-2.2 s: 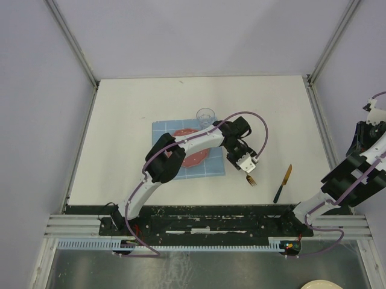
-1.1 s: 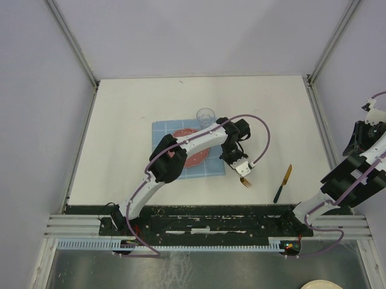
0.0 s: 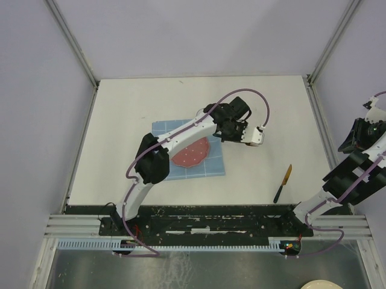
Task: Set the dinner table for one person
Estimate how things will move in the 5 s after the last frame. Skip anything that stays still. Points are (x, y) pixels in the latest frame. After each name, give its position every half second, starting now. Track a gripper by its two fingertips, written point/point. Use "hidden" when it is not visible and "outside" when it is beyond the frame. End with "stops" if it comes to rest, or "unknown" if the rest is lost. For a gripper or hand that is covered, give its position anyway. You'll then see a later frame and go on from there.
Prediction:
gold fork with dark handle: (241, 143) (215, 125) (176, 122) (171, 122) (167, 130) (163, 143) (161, 147) (161, 150) stops
robot's left gripper: (234, 141)/(234, 141) (217, 124)/(217, 124) (177, 123)/(177, 123) (169, 122)/(169, 122) (168, 131)/(168, 131) (160, 149)/(160, 149) (159, 152)/(159, 152) (161, 151)/(161, 151) (161, 153)/(161, 153) stops

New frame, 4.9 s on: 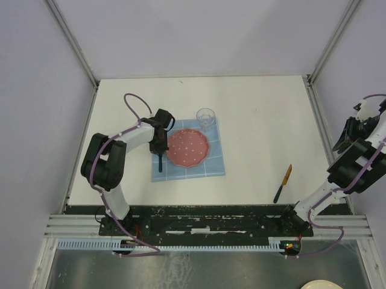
robot's left gripper: (160, 154)/(160, 154) (157, 155)/(162, 155) (153, 147)/(162, 147) (148, 115)/(158, 115) (147, 116)/(157, 116) (149, 117)/(159, 118) (149, 117)/(159, 118) (150, 117)/(160, 117) (179, 122)/(187, 125) (230, 152)/(236, 158) (257, 165)/(263, 171)
robot's right gripper: (334, 150)/(337, 152) (333, 149)/(337, 151) (330, 149)/(334, 151) (292, 162)/(296, 163) (293, 178)/(297, 179) (285, 180)/(289, 181) (281, 178)/(287, 179) (282, 178)/(287, 178) (307, 147)/(313, 147) (324, 145)/(330, 146) (323, 147)/(330, 147)

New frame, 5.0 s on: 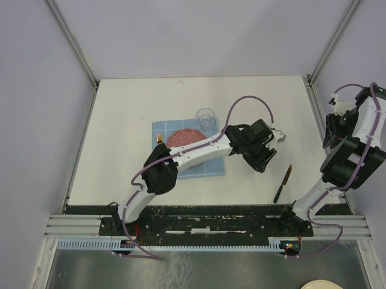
robot's left gripper: (257, 165)/(263, 171) (265, 187)/(271, 194) (271, 185)/(278, 194) (275, 186)/(282, 195) (279, 186)/(286, 195) (274, 184)/(282, 193) (274, 185)/(282, 193) (270, 184)/(277, 192) (267, 182)/(274, 190) stops

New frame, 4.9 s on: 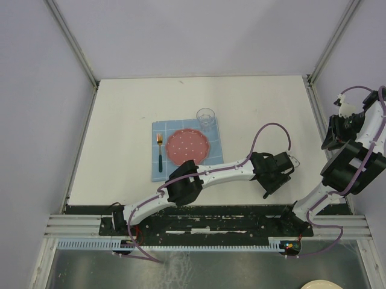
gold knife with dark handle: (278, 182) (278, 182) (277, 182) (278, 181) (272, 176) (246, 151) (249, 153) (231, 149) (228, 143) (227, 136) (223, 137)
robot's left gripper: (265, 184)/(273, 192) (266, 183)/(273, 192) (269, 186)/(273, 190) (271, 184)/(271, 184) (264, 179)/(264, 179) (236, 152)/(236, 152) (245, 156)/(245, 156) (222, 149)/(222, 149) (227, 146)/(227, 146) (226, 143)/(226, 143) (221, 147)/(221, 147)

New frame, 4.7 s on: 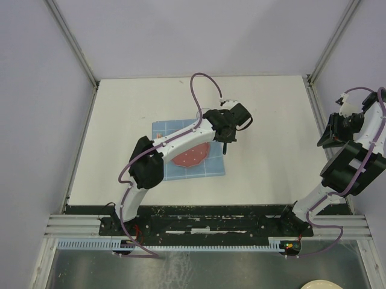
gold knife with dark handle: (226, 134) (221, 139) (216, 145) (215, 147) stops
robot's left gripper: (226, 140)/(226, 140) (219, 148)/(219, 148) (217, 151)/(217, 151) (216, 153)/(216, 153) (214, 153)/(214, 153) (214, 153)/(214, 153) (210, 153)/(218, 153) (211, 149)/(218, 149) (202, 113)/(211, 113) (165, 129)/(168, 129) (153, 129)/(155, 129)
robot's right gripper: (318, 144)/(322, 146) (318, 145)/(323, 147) (318, 147)/(323, 149) (320, 147)/(324, 148) (320, 147)/(324, 149) (320, 147)/(324, 149) (319, 147)/(323, 149) (318, 146)/(322, 148) (304, 143)/(304, 143) (268, 134)/(268, 134) (246, 139)/(246, 139)

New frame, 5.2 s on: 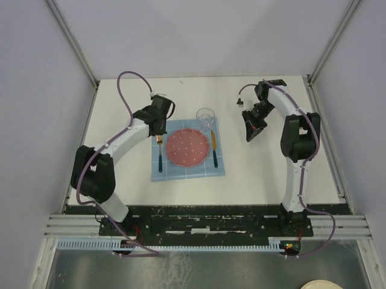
robot's left gripper: (156, 131)/(157, 131) (147, 144)/(149, 144) (146, 142)/(147, 142) (139, 142)/(152, 142) (138, 141)/(151, 141) (147, 130)/(159, 130) (147, 124)/(158, 124) (149, 121)/(159, 121) (150, 124)/(159, 124) stops
robot's right gripper: (247, 141)/(247, 141) (255, 134)/(256, 134) (256, 135)/(258, 135) (254, 135)/(255, 135) (251, 133)/(253, 133) (246, 138)/(247, 138) (252, 142)/(253, 141) (255, 141)/(256, 141) (257, 140)/(258, 140) (259, 140)/(260, 140) (261, 139)/(262, 139)

